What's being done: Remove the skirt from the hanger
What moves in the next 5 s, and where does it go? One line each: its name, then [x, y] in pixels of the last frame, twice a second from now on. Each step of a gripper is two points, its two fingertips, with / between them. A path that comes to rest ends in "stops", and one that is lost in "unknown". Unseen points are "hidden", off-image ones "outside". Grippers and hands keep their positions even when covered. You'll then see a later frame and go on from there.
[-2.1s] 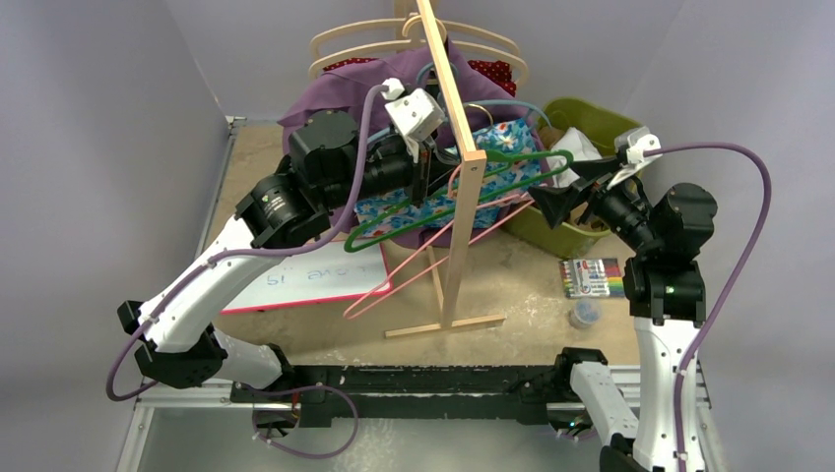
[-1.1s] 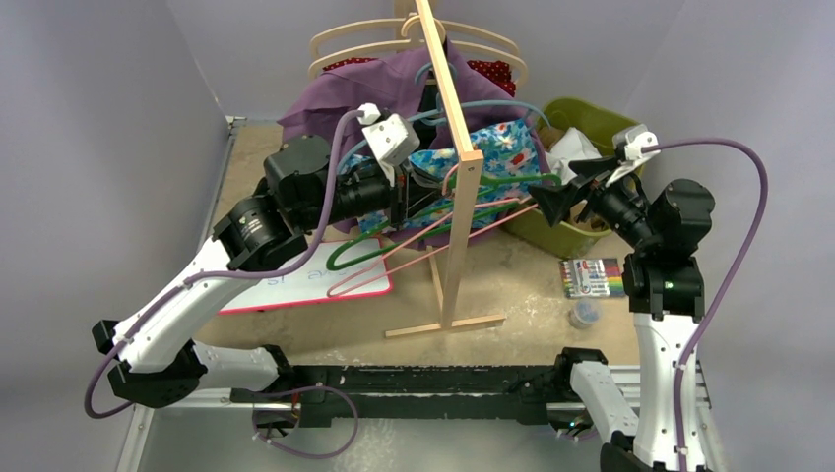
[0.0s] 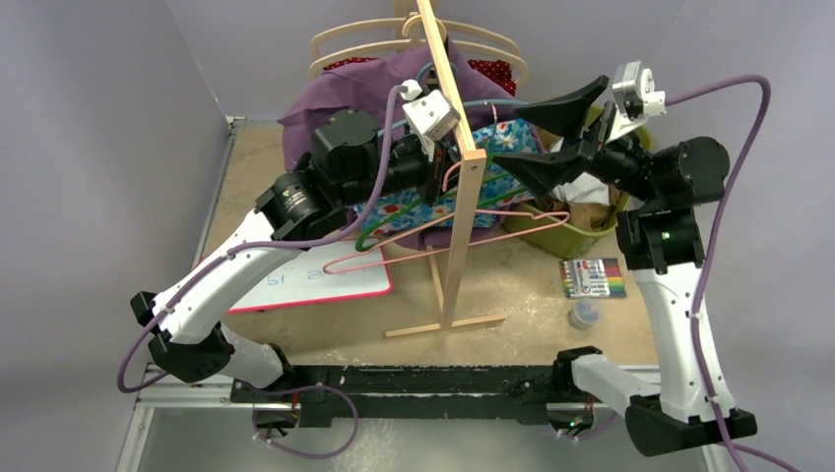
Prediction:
green hanger: [461, 194] [460, 196] [444, 207] [439, 215] [441, 223] [441, 231] [444, 216] [442, 232] stops
robot's left gripper: [476, 166]/[477, 167] [472, 164]/[474, 165] [460, 165]/[461, 167] [451, 175]/[452, 177] [449, 188]/[450, 190] [452, 203]/[453, 204] [410, 185]/[425, 209] [354, 126]/[394, 138] [386, 117]/[412, 128] [367, 135]/[393, 149] [378, 143]/[395, 153]
robot's right gripper: [495, 153]/[513, 109] [480, 115]/[486, 100] [479, 108]/[479, 108] [472, 122]/[472, 118] [482, 156]/[487, 116] [540, 183]/[578, 143] [546, 186]/[591, 157] [551, 199]/[598, 170] [560, 216]/[609, 184] [551, 215]/[596, 182] [544, 203]/[587, 173]

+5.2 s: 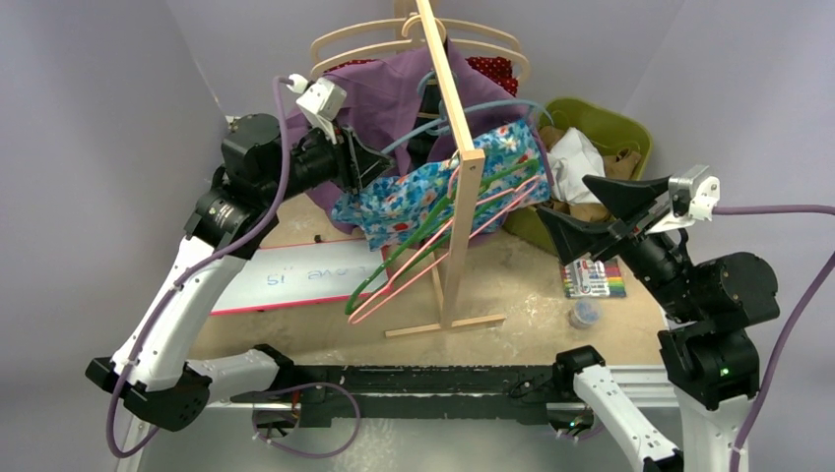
blue floral skirt: [446, 188] [441, 185] [442, 182] [459, 176] [467, 176] [468, 179] [472, 179] [463, 191] [451, 205] stops
blue plastic hanger: [447, 136] [440, 135] [442, 134] [462, 125] [476, 118] [480, 118] [484, 122] [473, 137] [461, 152] stops
green hanger: [444, 228] [437, 227] [435, 224] [453, 218] [478, 214] [481, 215] [473, 216] stops
pink wire hanger: [446, 243] [441, 240] [440, 233] [456, 228] [478, 225] stops
wooden clothes rack: [446, 169] [442, 169] [442, 169] [456, 167] [472, 165] stops
robot's left gripper: [385, 154]/[393, 158] [381, 158]/[394, 170] [392, 158]/[395, 161] [416, 149]/[419, 150] [434, 136]/[435, 137] [431, 126]/[432, 126] [446, 128]/[447, 128] [437, 156]/[439, 156] [425, 168]/[428, 168] stops
robot's right gripper: [540, 200]/[581, 172] [537, 196]/[579, 169] [538, 196]/[579, 169] [534, 199]/[575, 175] [542, 192]/[586, 176] [542, 195]/[587, 179] [545, 194]/[590, 180] [548, 190]/[594, 179] [539, 118]/[587, 113] [530, 142]/[560, 145] [525, 164]/[553, 165]

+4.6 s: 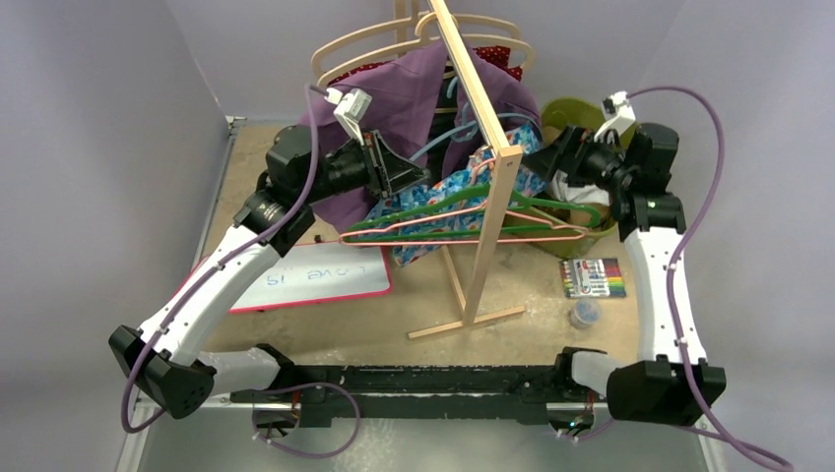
blue floral skirt: [453, 201] [457, 202] [457, 204] [463, 206] [506, 194] [552, 186] [594, 186] [677, 277] [642, 210] [617, 121] [590, 152]
blue plastic hanger: [463, 149] [465, 149] [465, 150] [462, 154] [453, 150] [446, 144] [442, 146] [439, 147] [429, 155] stops
green hanger: [472, 218] [468, 222] [472, 221] [471, 219] [478, 223] [477, 224] [481, 227] [486, 229] [473, 226] [476, 228] [467, 231]
pink wire hanger: [468, 226] [483, 231] [477, 232] [475, 229] [478, 231] [479, 229] [481, 232] [486, 233] [474, 231] stops
robot's left gripper: [426, 169]/[428, 170] [426, 171]/[428, 172] [427, 172]/[428, 173] [424, 171]/[426, 172] [403, 167]/[406, 168] [392, 160]/[395, 162] [389, 164]/[392, 166] [380, 166]/[382, 168] [371, 174]/[373, 176] [367, 178]/[369, 179] [365, 179]/[368, 181]
robot's right gripper: [524, 158]/[553, 160] [529, 158]/[558, 159] [519, 174]/[534, 171] [532, 181]/[532, 181] [593, 190]/[593, 190] [684, 193]/[684, 193] [737, 205]/[737, 205] [762, 217]/[762, 217] [705, 114]/[705, 114] [716, 15]/[716, 15] [572, 121]/[572, 121]

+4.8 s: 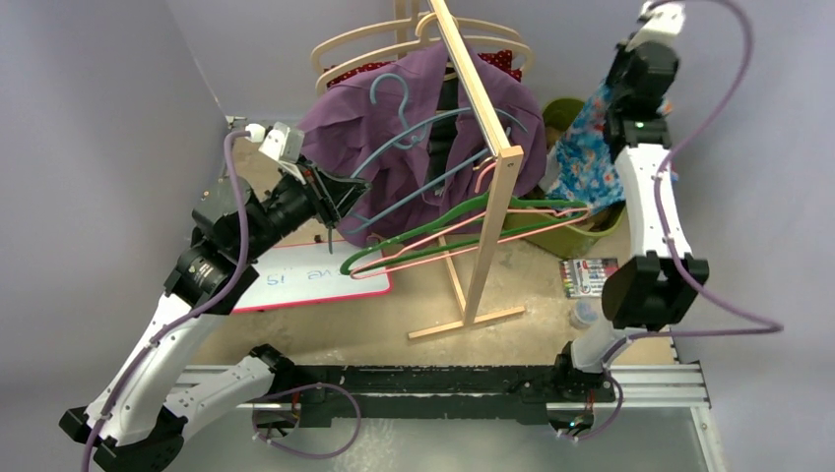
blue floral skirt: [594, 154] [584, 149] [577, 153] [577, 161] stops
blue plastic hanger: [423, 156] [422, 156] [419, 156] [419, 158] [419, 165] [423, 174] [473, 170] [503, 163] [498, 166] [489, 175] [485, 188]
robot's left gripper: [365, 179]/[368, 181] [365, 181]/[368, 183] [363, 180]/[366, 182] [363, 182]/[366, 183] [359, 187]/[362, 188] [367, 184]/[370, 187] [412, 172]/[414, 174] [436, 169]/[438, 172] [433, 162]/[434, 165] [418, 183]/[420, 186] [411, 203]/[412, 206]
robot's right gripper: [628, 58]/[628, 58] [545, 123]/[545, 123] [582, 118]/[582, 118] [588, 162]/[592, 165] [602, 154]/[629, 171] [598, 153]/[628, 166] [595, 156]/[626, 168] stops

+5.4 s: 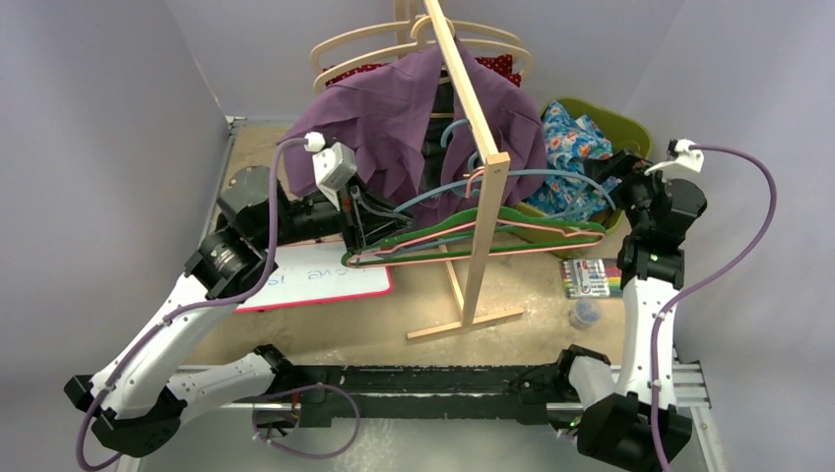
blue plastic hanger: [485, 197] [474, 190] [463, 184] [458, 181] [462, 184] [465, 183] [466, 183] [465, 184] [466, 185] [462, 188] [454, 192]
purple garment: [414, 142] [414, 142] [414, 142] [414, 142] [414, 142] [414, 142] [416, 142] [430, 141] [445, 143] [436, 160] [427, 163]
robot's left gripper: [413, 215]/[414, 219] [384, 201]/[392, 212] [363, 179]/[383, 196] [341, 134]/[371, 145] [381, 94]/[410, 101] [381, 62]/[408, 69] [341, 63]/[368, 71] [358, 90]/[378, 98] [374, 97]/[390, 104] [379, 120]/[387, 125] [393, 139]/[402, 142]
robot's right gripper: [588, 160]/[622, 173] [586, 163]/[621, 176] [585, 166]/[620, 179] [581, 168]/[615, 179] [578, 168]/[612, 178] [571, 169]/[605, 178] [558, 172]/[592, 179] [559, 172]/[593, 179] [557, 174]/[590, 182] stops

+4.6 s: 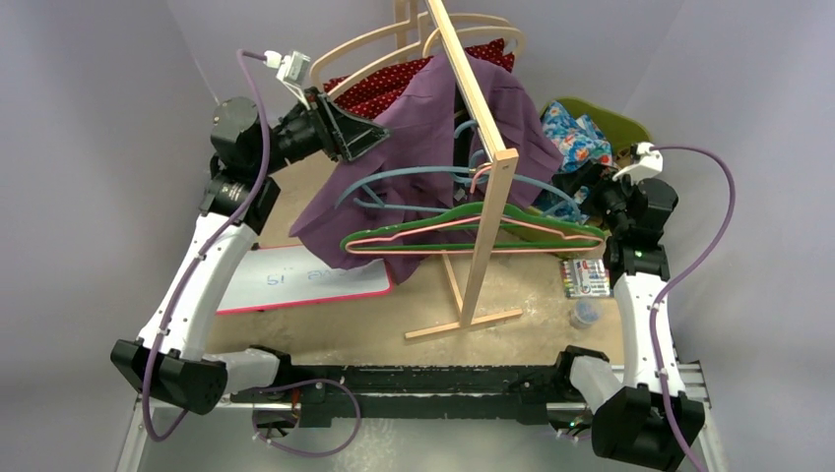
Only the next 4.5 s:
purple garment: [431, 166] [427, 162] [424, 160] [425, 160] [418, 161] [406, 163] [404, 175] [404, 189] [404, 203] [409, 211]
robot's left gripper: [380, 123]/[390, 129] [394, 143]/[402, 145] [395, 130]/[400, 131] [402, 115]/[406, 115] [408, 89]/[411, 87] [410, 73]/[412, 70] [411, 50]/[412, 45] [419, 105]/[421, 103] [420, 150]/[422, 149] [424, 161]/[425, 160]
robot's right gripper: [555, 176]/[588, 184] [554, 177]/[587, 185] [554, 177]/[587, 185] [554, 177]/[587, 186] [553, 178]/[586, 187] [553, 178]/[586, 187] [553, 178]/[586, 187] [553, 180]/[586, 189] [548, 162]/[578, 169] [493, 165]/[513, 162]

